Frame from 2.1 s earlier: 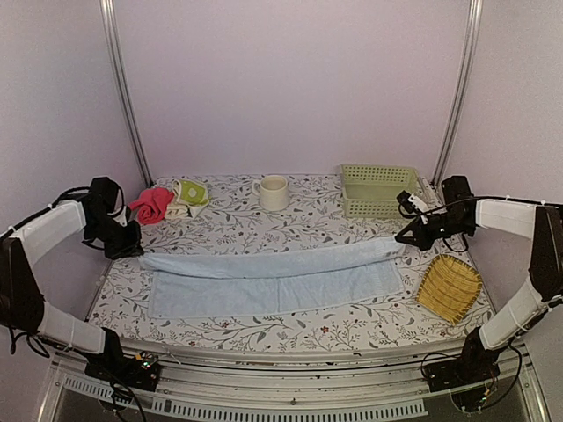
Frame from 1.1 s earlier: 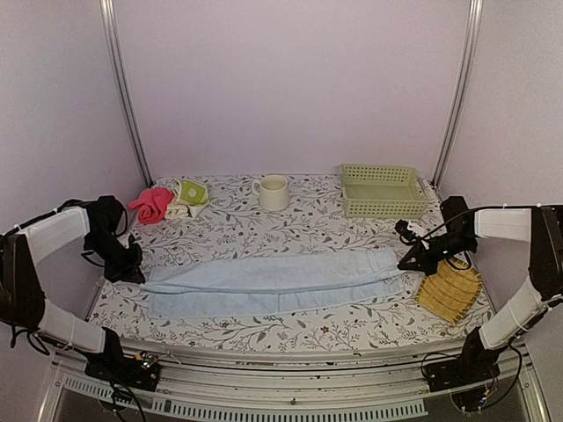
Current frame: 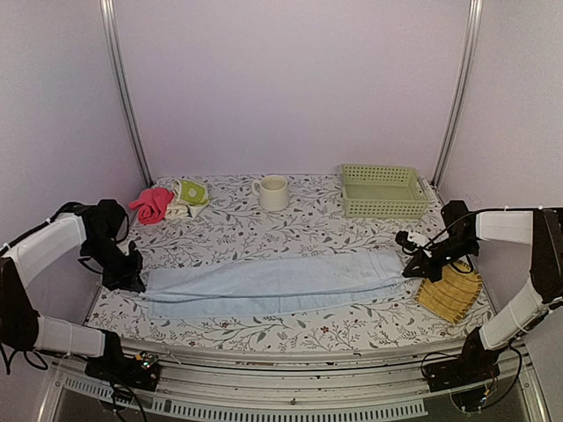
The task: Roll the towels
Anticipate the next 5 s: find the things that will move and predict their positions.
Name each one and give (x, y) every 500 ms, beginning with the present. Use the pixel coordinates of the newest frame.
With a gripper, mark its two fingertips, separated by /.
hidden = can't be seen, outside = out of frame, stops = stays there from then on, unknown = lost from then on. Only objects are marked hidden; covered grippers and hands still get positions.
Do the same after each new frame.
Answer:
robot's left gripper: (144, 290)/(144, 290) (137, 303)/(137, 303) (136, 296)/(136, 296) (134, 297)/(142, 295) (138, 268)/(153, 263) (145, 277)/(155, 273) (156, 275)/(156, 275) (152, 262)/(152, 262) (156, 259)/(160, 257) (153, 262)/(159, 258) (150, 265)/(155, 262)
robot's right gripper: (405, 273)/(405, 273) (405, 281)/(406, 280) (404, 282)/(404, 281) (405, 289)/(406, 284) (405, 261)/(407, 250) (393, 256)/(397, 250) (391, 255)/(396, 250) (392, 261)/(397, 257) (391, 260)/(396, 256) (386, 254)/(390, 249) (378, 266)/(383, 262)

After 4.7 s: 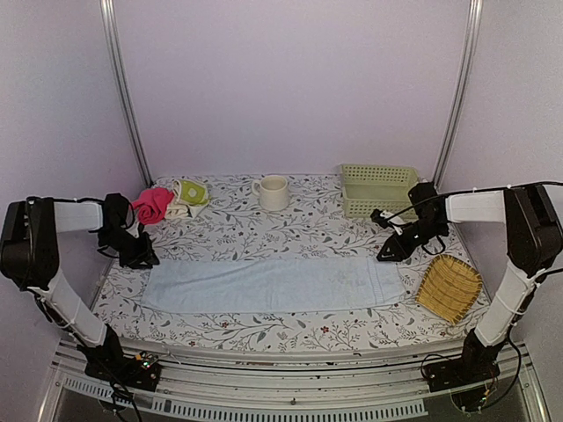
light blue towel: (273, 285) (273, 285) (273, 285) (271, 281) (269, 275) (269, 275) (276, 271) (281, 268) stops
robot's left gripper: (152, 265)/(158, 262) (153, 265)/(157, 263) (157, 264)/(159, 263) (152, 249)/(152, 249) (152, 249)/(152, 249) (147, 234)/(157, 231) (168, 261)/(170, 261) (180, 253)/(184, 252) (187, 254)/(191, 253) (189, 259)/(192, 258) (189, 259)/(192, 258)
robot's right gripper: (379, 258)/(383, 253) (378, 267)/(383, 263) (378, 269)/(383, 264) (379, 269)/(383, 265) (378, 267)/(382, 263) (381, 255)/(387, 250) (384, 266)/(388, 262) (387, 239)/(393, 234) (394, 248)/(400, 244) stops

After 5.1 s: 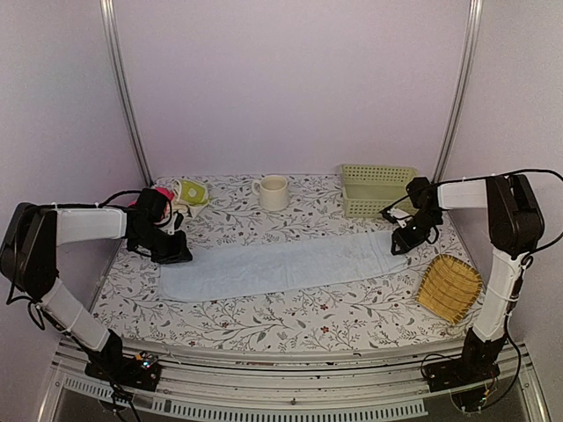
light blue towel: (283, 266) (284, 266) (309, 262) (303, 260) (289, 263) (275, 265) (265, 266) (257, 267) (252, 268) stops
robot's left gripper: (189, 259)/(192, 258) (189, 260)/(192, 259) (189, 260)/(191, 259) (186, 261)/(189, 260) (183, 264)/(185, 264) (182, 277)/(184, 277) (183, 281)/(186, 281) (184, 281)/(187, 280) (186, 280)/(188, 279) (186, 280)/(188, 279) (179, 254)/(182, 253)
robot's right gripper: (394, 252)/(402, 248) (397, 250)/(400, 248) (421, 237)/(422, 237) (397, 223)/(397, 223) (359, 232)/(359, 232) (308, 235)/(308, 235) (256, 241)/(257, 241) (226, 254)/(227, 255) (204, 252)/(205, 252) (205, 260)/(206, 261) (219, 246)/(224, 248)

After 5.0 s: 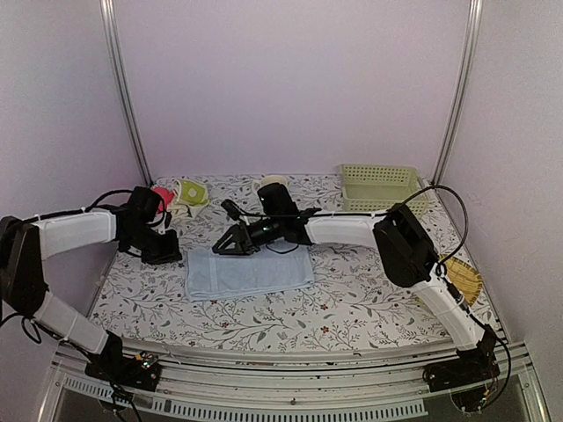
light blue towel: (249, 269) (249, 269) (252, 270) (256, 273) (258, 276) (258, 276) (258, 276) (258, 276) (256, 278) (253, 282) (254, 286)
robot's left gripper: (179, 259)/(182, 258) (204, 249)/(204, 249) (201, 259)/(201, 259) (234, 237)/(234, 237) (236, 208)/(260, 213) (289, 232)/(321, 260) (290, 216)/(323, 241) (293, 297)/(293, 297) (285, 329)/(285, 329) (255, 308)/(255, 308) (238, 250)/(238, 250)
robot's right gripper: (216, 249)/(221, 251) (269, 217)/(269, 217) (289, 264)/(290, 264) (288, 303)/(288, 302) (334, 218)/(343, 200) (369, 212)/(384, 193) (380, 219)/(396, 203) (379, 221)/(391, 206) (377, 229)/(388, 214) stops

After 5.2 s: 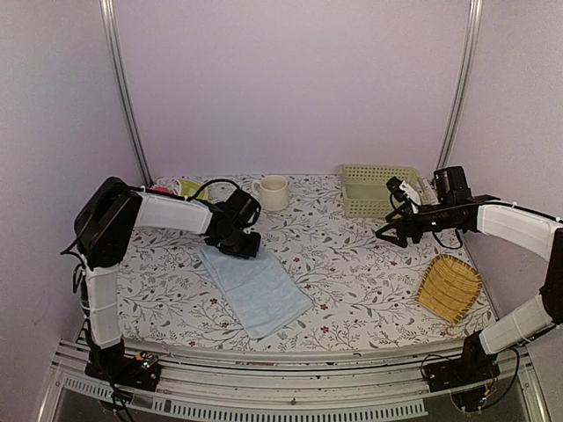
light blue towel: (255, 288) (277, 277) (277, 277) (279, 277) (288, 275) (288, 275) (288, 275) (288, 275) (288, 275) (287, 275) (288, 282)
robot's left gripper: (252, 253)/(252, 253) (294, 249)/(294, 249) (269, 252)/(269, 252) (251, 311)/(251, 311) (275, 315)/(275, 315) (255, 291)/(275, 311) (239, 296)/(258, 312) (235, 294)/(255, 304) (236, 294)/(255, 304) (236, 294)/(255, 303) (251, 307)/(265, 327)
robot's right gripper: (377, 234)/(387, 219) (377, 236)/(386, 222) (347, 232)/(353, 224) (306, 257)/(310, 253) (303, 254)/(308, 250) (320, 247)/(324, 238) (322, 304)/(319, 290) (313, 316)/(310, 304) (314, 320)/(311, 307) (312, 318)/(311, 314) (310, 324)/(310, 323)

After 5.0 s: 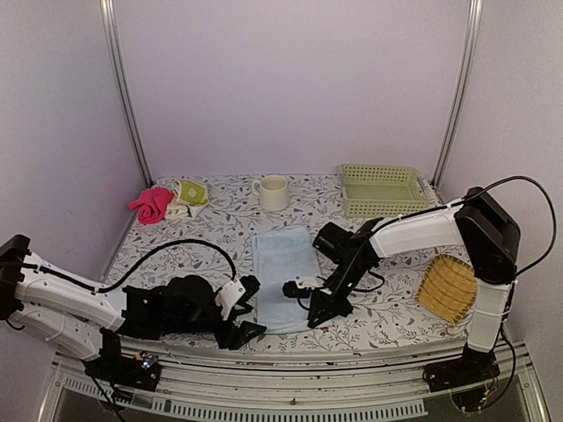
robot's left gripper: (252, 309)/(265, 329) (285, 321)/(292, 341) (297, 325)/(301, 342) (297, 333)/(298, 337) (300, 339)/(301, 340) (305, 336)/(305, 336) (298, 332)/(299, 332) (300, 332)/(300, 332) (294, 327)/(297, 327) (268, 318)/(273, 325) (290, 317)/(294, 335)
robot's right gripper: (311, 324)/(310, 323) (315, 329)/(315, 328) (316, 329)/(316, 329) (317, 329)/(317, 329) (328, 314)/(325, 311) (361, 281)/(360, 268) (334, 337)/(330, 323) (320, 338)/(316, 323) (316, 335)/(315, 333) (314, 331)/(314, 330) (315, 330)/(315, 330)

